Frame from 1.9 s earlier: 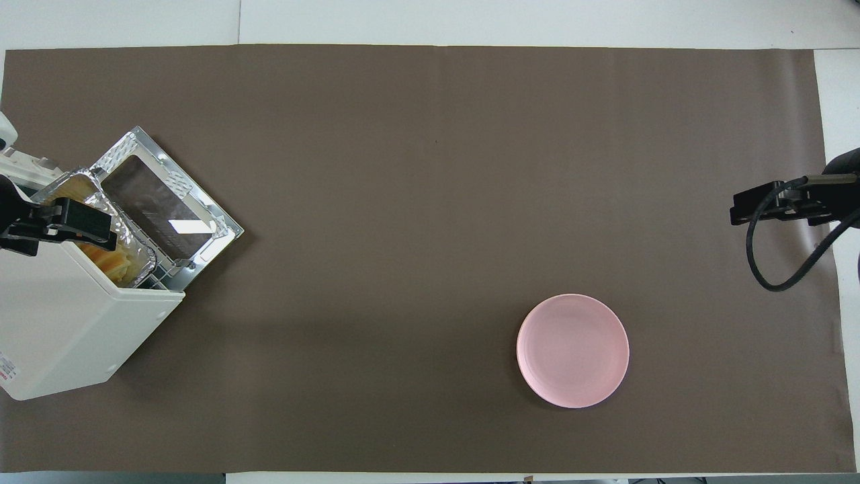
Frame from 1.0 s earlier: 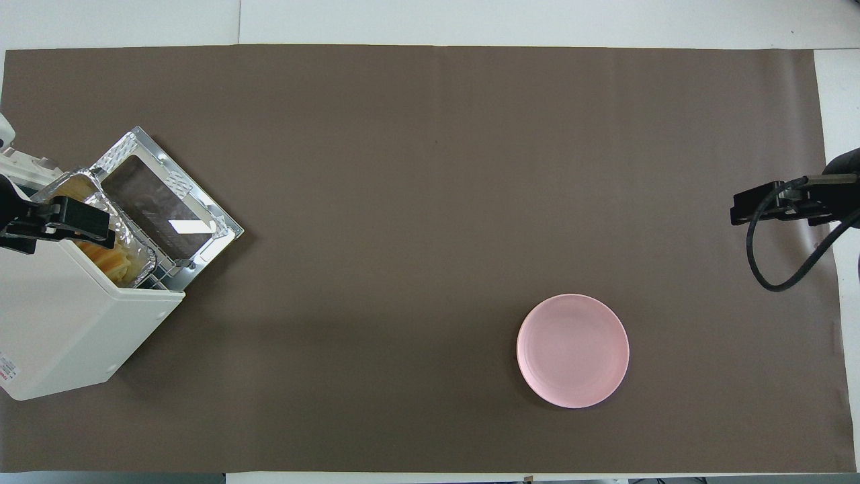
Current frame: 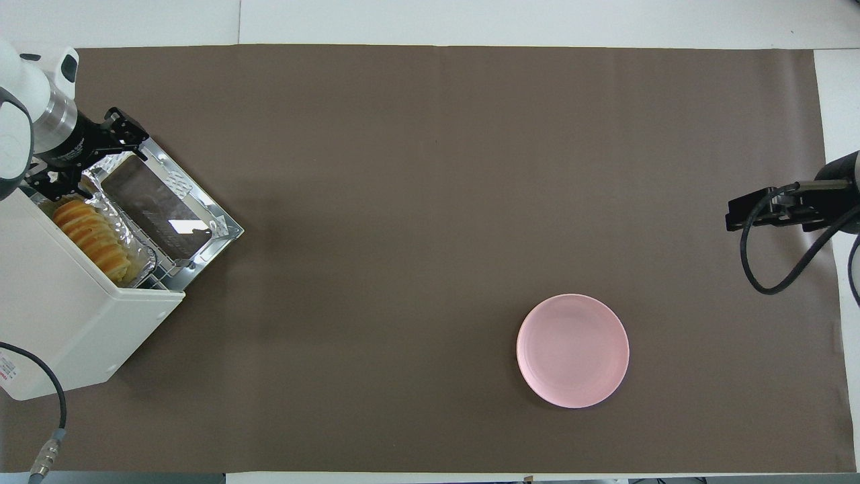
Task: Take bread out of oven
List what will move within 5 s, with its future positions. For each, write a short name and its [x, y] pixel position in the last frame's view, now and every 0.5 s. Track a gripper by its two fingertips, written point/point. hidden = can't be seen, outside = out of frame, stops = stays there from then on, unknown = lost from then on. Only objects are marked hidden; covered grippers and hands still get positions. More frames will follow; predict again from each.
aluminium foil tray: [94, 235] [94, 235] [99, 237] [131, 198] [294, 192] [413, 241] [444, 253] stops
golden ridged bread roll: [94, 241] [94, 241] [99, 241] [135, 187] [294, 182] hidden [438, 247] stops
robot's left gripper: [134, 164]/[86, 198] [154, 191]/[116, 222] [129, 217]/[124, 220] [153, 160]/[152, 160] [366, 173]/[365, 173] [466, 238]/[465, 238] [469, 211]/[438, 220] [268, 164]/[210, 193] [116, 222]/[41, 232] [110, 250]/[35, 259] [125, 239]/[53, 248]
robot's right gripper: [805, 222]/[733, 222] [805, 223]/[733, 223] [802, 226]/[730, 227] [803, 226]/[731, 226] [807, 225]/[735, 225] [798, 226]/[733, 219] [798, 228]/[733, 221] [678, 224]/[616, 228] [530, 238]/[477, 247] [518, 243]/[474, 248] [503, 250]/[482, 252]

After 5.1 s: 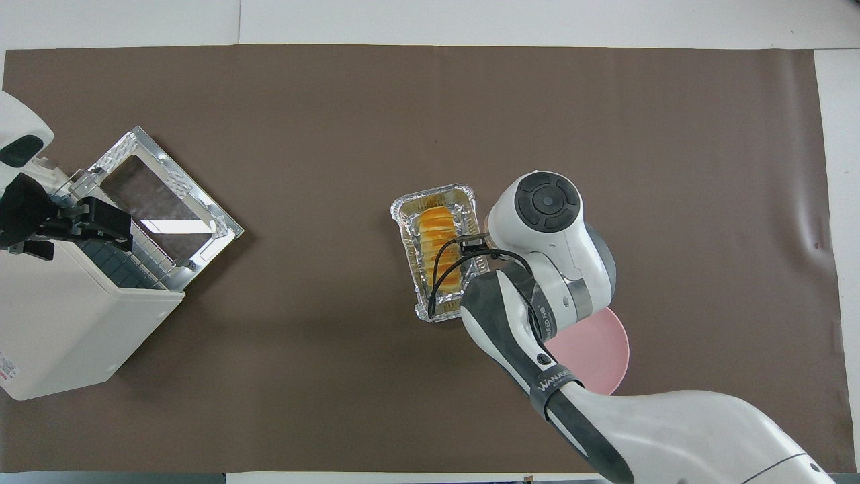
aluminium foil tray: [445, 253] [458, 239] [508, 212] [570, 189] [567, 196] stops
golden ridged bread roll: [438, 247] [457, 233] [505, 208] [563, 186] [560, 193] [559, 200] stops
robot's right gripper: [498, 251]/[483, 253] [497, 242]/[496, 242] [582, 198]/[581, 198] [602, 200]/[601, 200] [602, 207]/[601, 207] [627, 210]/[598, 209] [731, 222]/[672, 224] [668, 197]/[612, 200] [619, 180]/[571, 181] [592, 194]/[548, 193] [580, 210]/[543, 208]

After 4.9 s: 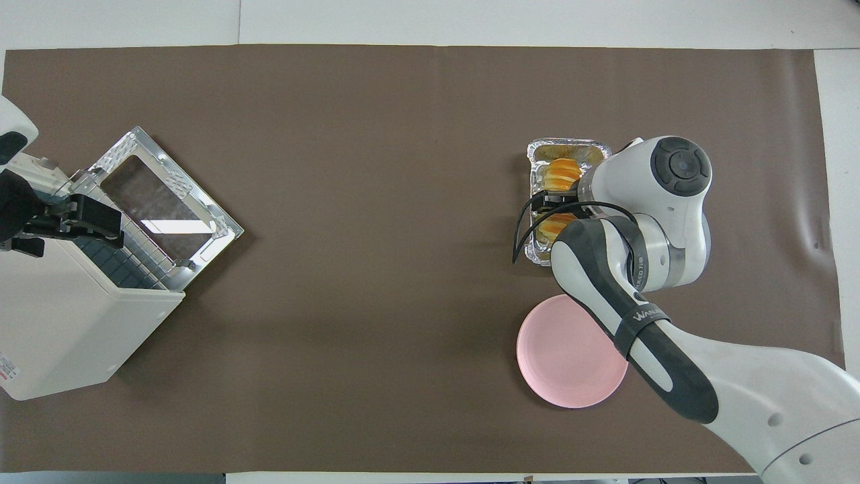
golden ridged bread roll: [559, 200] [560, 199] [574, 192] [587, 253] [578, 340] [572, 346] stops
robot's right gripper: [582, 210]/[541, 207] [565, 210]/[556, 209] [587, 212]/[581, 212] [594, 317]/[588, 317] [581, 366]/[576, 367] [576, 356]/[571, 356] [575, 355]/[561, 357] [644, 328]/[589, 330] [759, 297]/[688, 301] [843, 279]/[764, 284] [842, 237]/[764, 239]

